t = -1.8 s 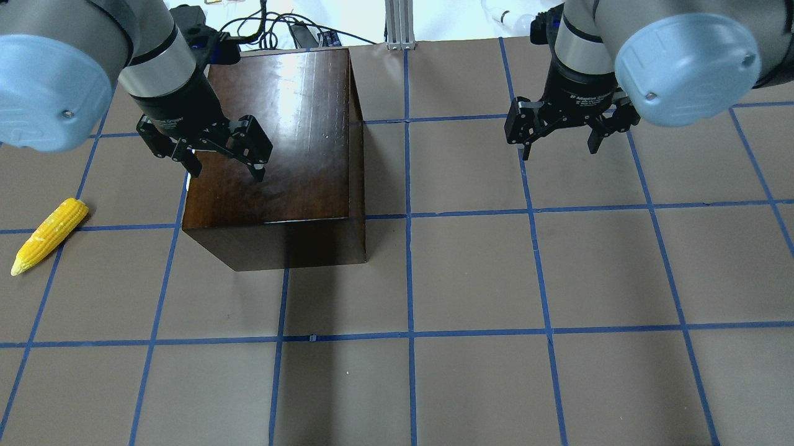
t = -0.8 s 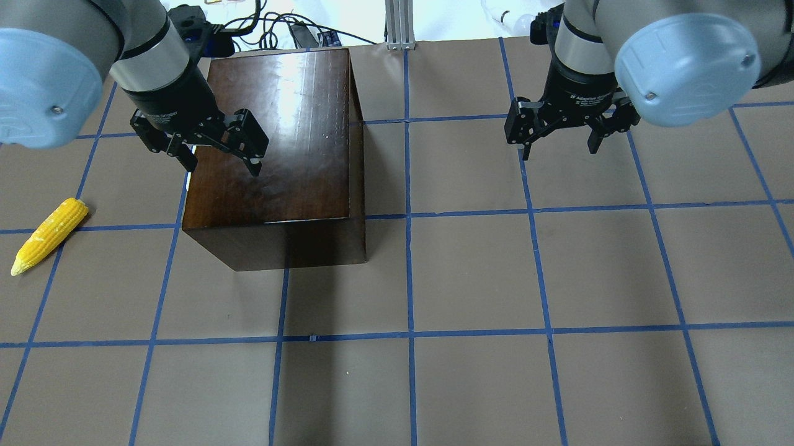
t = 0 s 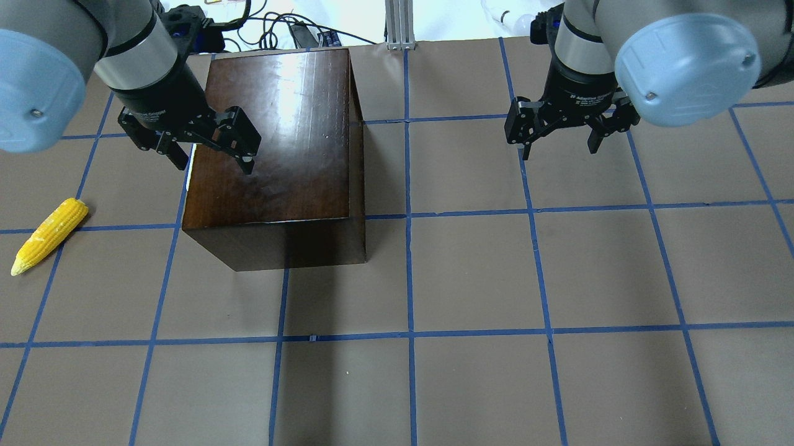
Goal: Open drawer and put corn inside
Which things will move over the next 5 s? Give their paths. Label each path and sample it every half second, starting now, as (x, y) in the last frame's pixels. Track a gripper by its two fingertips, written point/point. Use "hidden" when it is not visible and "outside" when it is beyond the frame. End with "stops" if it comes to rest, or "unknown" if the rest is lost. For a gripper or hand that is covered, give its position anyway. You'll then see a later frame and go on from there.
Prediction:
robot's left gripper: (189, 166)/(249, 169) (180, 157)/(241, 159) (118, 143)/(178, 136) (62, 146)/(115, 137) (79, 153)/(122, 148) (109, 162)/(147, 155) (135, 173)/(170, 164) (152, 175)/(184, 162) (163, 171)/(195, 158) (172, 171)/(204, 157) (176, 174)/(207, 161)

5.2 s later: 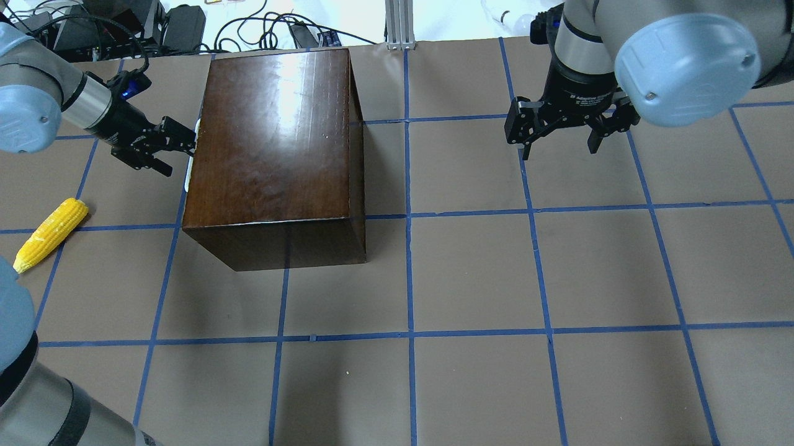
wooden drawer with white handle: (256, 156) (248, 157) (239, 158) (229, 160) (218, 161) (207, 162) (195, 163) (185, 164) stops
robot's left gripper: (174, 173)/(205, 160) (163, 170)/(195, 158) (149, 172)/(181, 162) (138, 170)/(171, 162) (126, 170)/(160, 163) (115, 171)/(148, 165) (105, 172)/(136, 167) (93, 172)/(126, 167) (63, 164)/(98, 164) (8, 182)/(38, 191) outside/(15, 217)

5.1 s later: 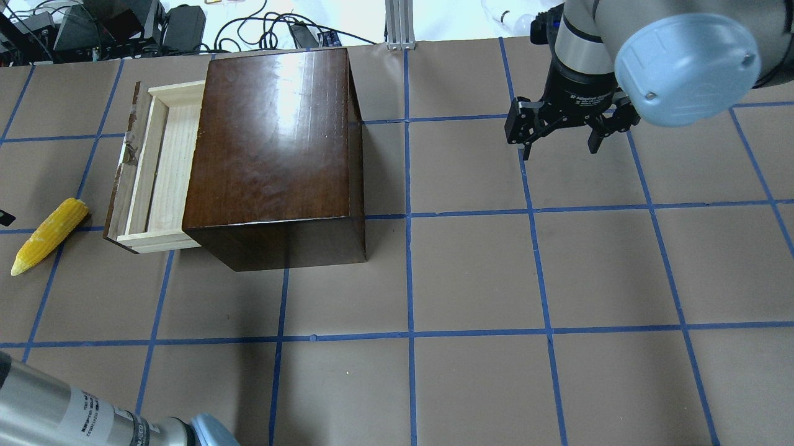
yellow corn cob: (51, 235) (51, 235) (51, 235) (51, 235) (51, 235) (47, 231) (32, 208) (21, 161) (53, 143) (94, 133) (140, 144)
robot's left gripper: outside/(11, 222) outside/(10, 238) (24, 224)/(40, 243) (45, 212)/(64, 232) (49, 216)/(68, 236) (45, 225)/(57, 238) (31, 202)/(40, 212) (14, 156)/(25, 164) (36, 131)/(47, 135) (94, 127)/(106, 128) (145, 141)/(157, 139)

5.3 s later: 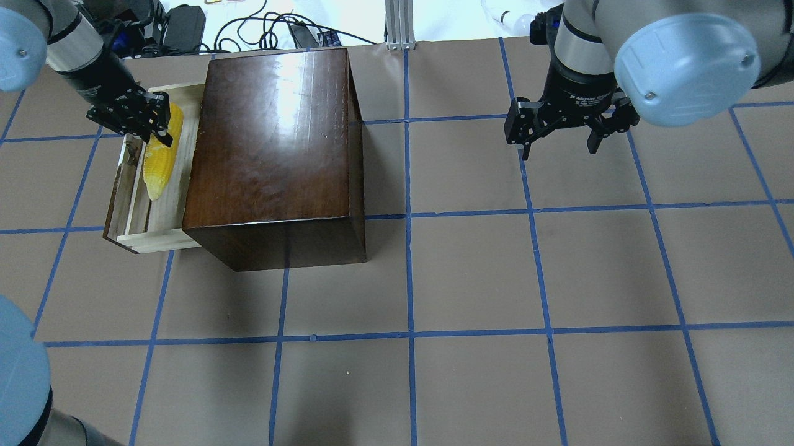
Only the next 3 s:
yellow corn cob: (163, 150) (176, 152) stops
robot's left gripper: (158, 145)/(169, 144) (174, 150)/(184, 148) (167, 142)/(197, 137) (147, 131)/(191, 123) (141, 108)/(193, 102) (179, 111)/(237, 109) (217, 127)/(278, 128)

